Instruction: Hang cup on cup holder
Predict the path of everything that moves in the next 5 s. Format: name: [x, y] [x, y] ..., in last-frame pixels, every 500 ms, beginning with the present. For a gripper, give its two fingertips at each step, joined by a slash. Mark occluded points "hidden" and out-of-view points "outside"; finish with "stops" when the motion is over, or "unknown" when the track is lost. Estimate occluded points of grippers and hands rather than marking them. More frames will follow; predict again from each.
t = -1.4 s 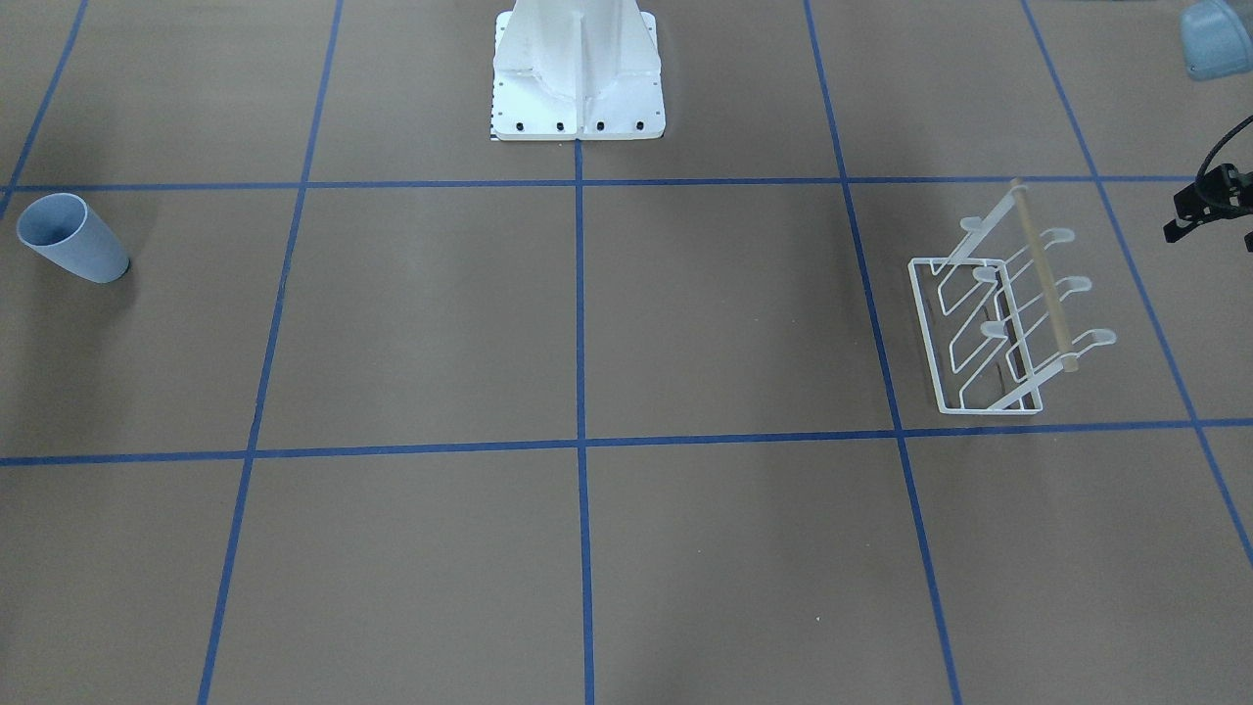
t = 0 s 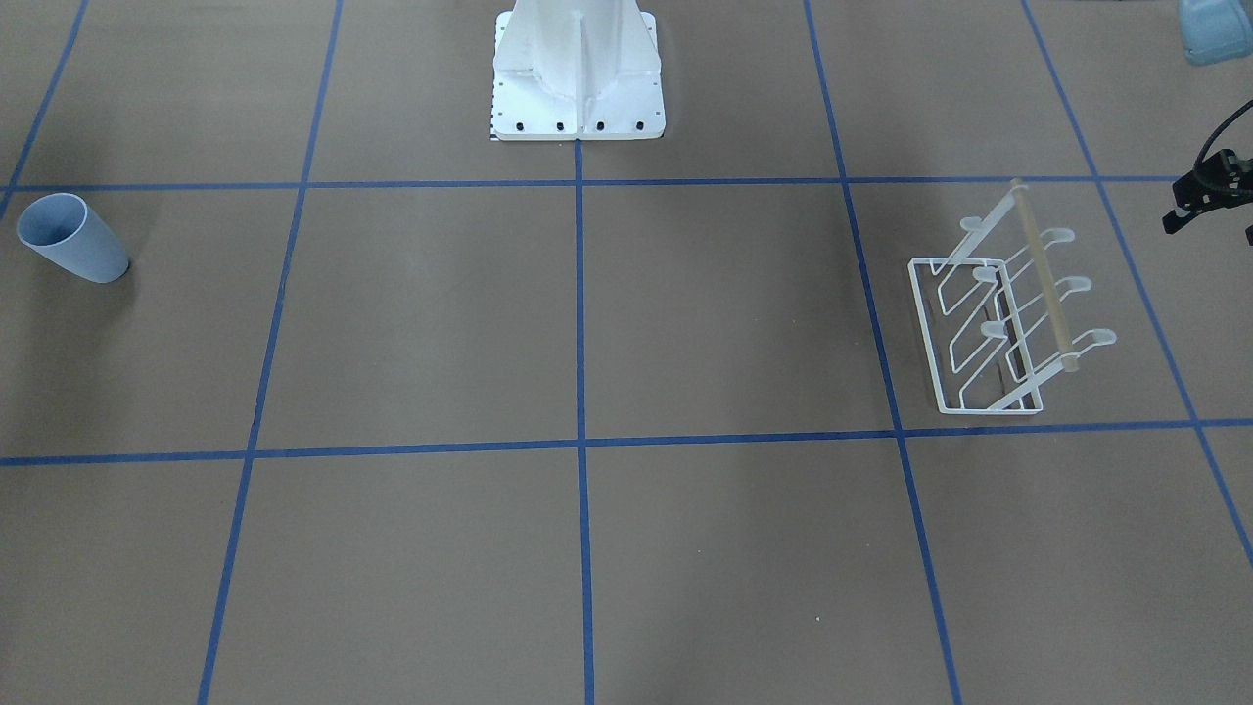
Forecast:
light blue cup: [74, 237] [74, 237] [74, 237] [74, 237] [74, 237] [74, 237] [74, 237] [75, 237] [80, 236] [88, 237] [158, 265]
robot's left gripper: [1246, 241]/[1170, 229] [1245, 240]/[1169, 228] [1246, 239]/[1169, 227] [1246, 234]/[1168, 222] [1243, 224]/[1166, 211] [1243, 223]/[1165, 210] [1243, 223]/[1165, 210] [1243, 223]/[1165, 211] [1242, 223]/[1165, 210] [1239, 229]/[1161, 214] [1192, 260]/[1111, 239]
robot's right gripper: outside outside outside outside outside [34, 222]/outside [45, 226]/outside [38, 241]/[10, 252] [30, 245]/[26, 246] [39, 247]/[35, 248] [85, 293]/[81, 294]

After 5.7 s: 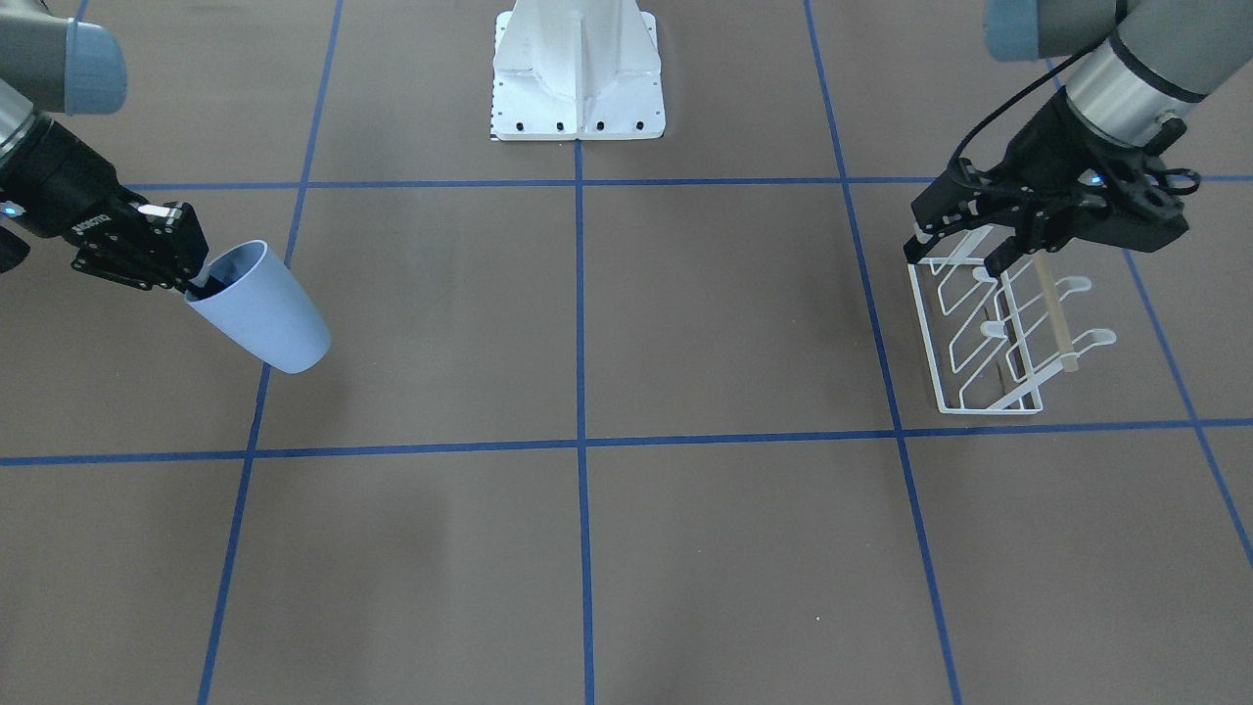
light blue cup: [258, 305] [342, 261] [425, 217] [498, 172] [530, 123] [538, 91] [542, 73] [544, 56] [541, 42] [536, 31] [533, 19]
robot's left gripper: [990, 271]/[916, 258] [874, 264]/[805, 254] [781, 261]/[724, 243] [710, 234]/[660, 205] [672, 198]/[634, 167] [656, 184]/[641, 149] [624, 140]/[621, 105] [605, 103]/[607, 66] [601, 83]/[607, 46] [589, 57]/[593, 21] [583, 30]/outside
robot's right gripper: [204, 308]/[200, 310] [315, 291]/[312, 292] [395, 243]/[392, 245] [459, 182]/[457, 184] [493, 137]/[491, 139] [502, 97]/[501, 100] [509, 93]/[508, 95] [517, 64]/[516, 67] [505, 61]/[505, 64] [504, 44]/[504, 47] [503, 26]/[504, 29]

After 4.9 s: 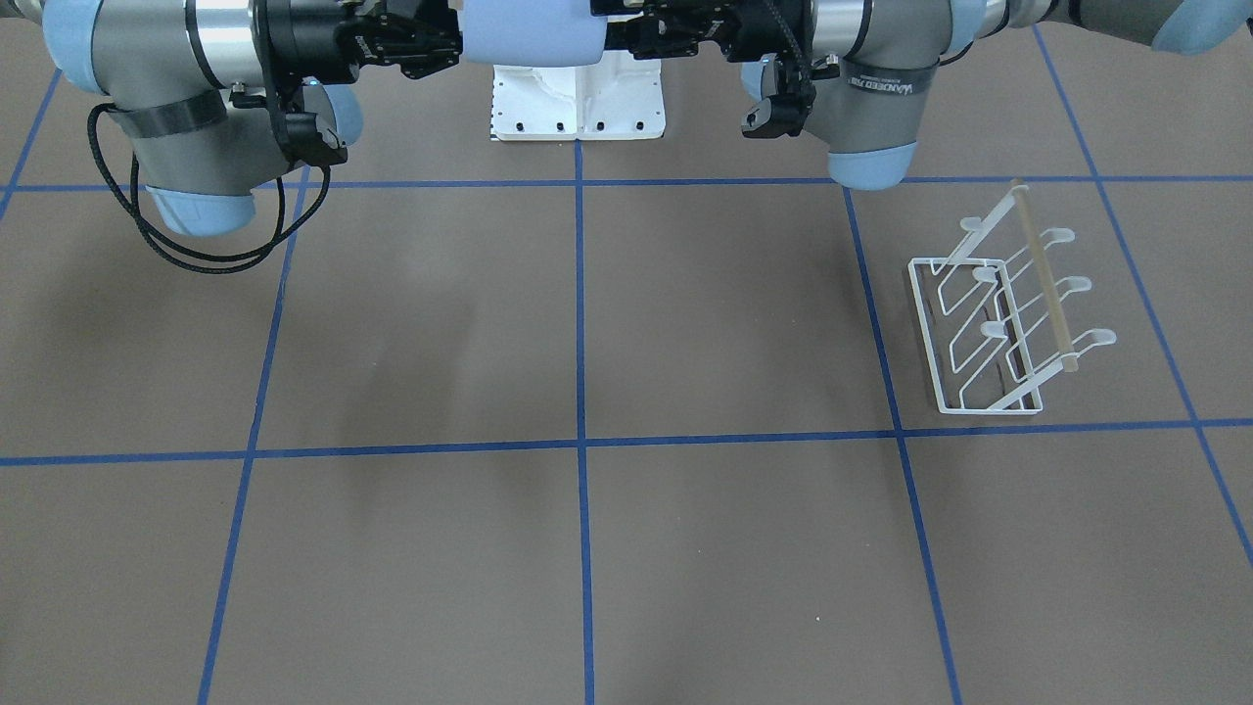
light blue cup: [533, 22] [537, 12] [539, 8] [548, 14] [583, 42] [618, 70] [733, 219] [919, 355] [1007, 374] [1052, 353] [1031, 321]
robot's left gripper: [584, 33]/outside [579, 24]/outside [574, 15]/outside [569, 11]/outside [577, 6]/outside [657, 103]/[665, 65] [781, 240]/[769, 207] [964, 352]/[925, 337] [1082, 360]/[1021, 352] [1100, 311]/[1034, 305] [1078, 302]/[1013, 297]
robot's right gripper: [503, 30]/[503, 32] [507, 17]/[508, 19] [511, 15]/[511, 17] [510, 8]/[511, 22] outside/[481, 53] [384, 54]/[397, 126] [264, 153]/[261, 224] [154, 249]/[122, 306] [18, 335]/outside outside outside

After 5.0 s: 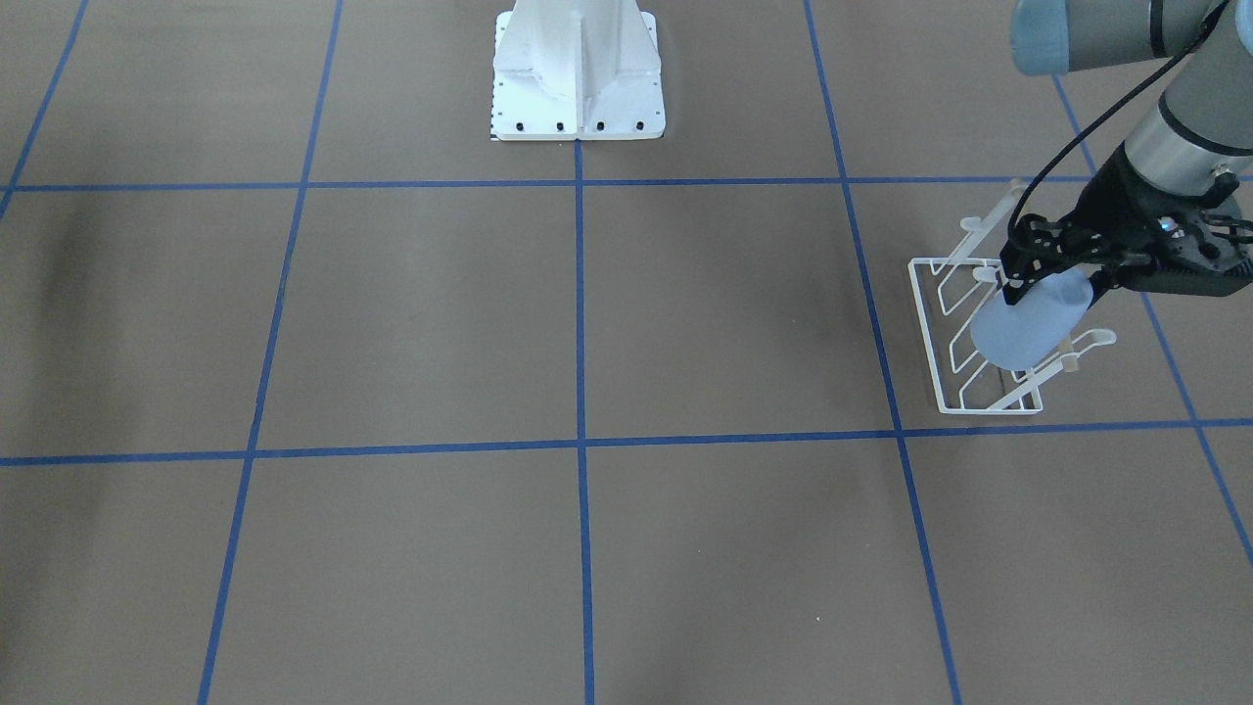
light blue cup: [1030, 319] [1019, 323] [996, 328] [983, 338] [972, 349] stops
robot's left gripper: [1077, 302]/[1012, 297] [1061, 305]/[999, 301] [1041, 314]/[980, 310] [1023, 321]/[965, 316] [1023, 328]/[964, 324] [1035, 330]/[958, 322] [1135, 333]/[1049, 319] outside/[1178, 294] outside/[1214, 269] outside/[1236, 243] outside/[1238, 238]

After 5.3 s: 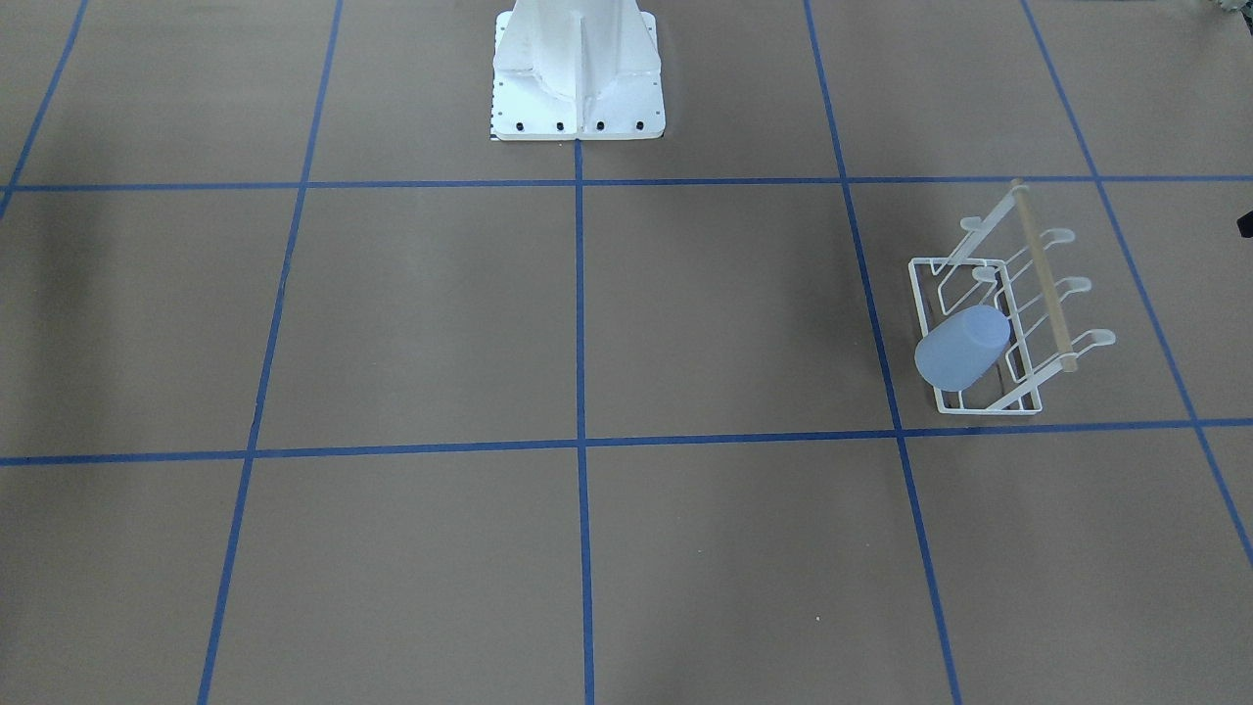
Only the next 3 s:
robot's left gripper: outside/[1243, 232] outside/[1242, 207] stops

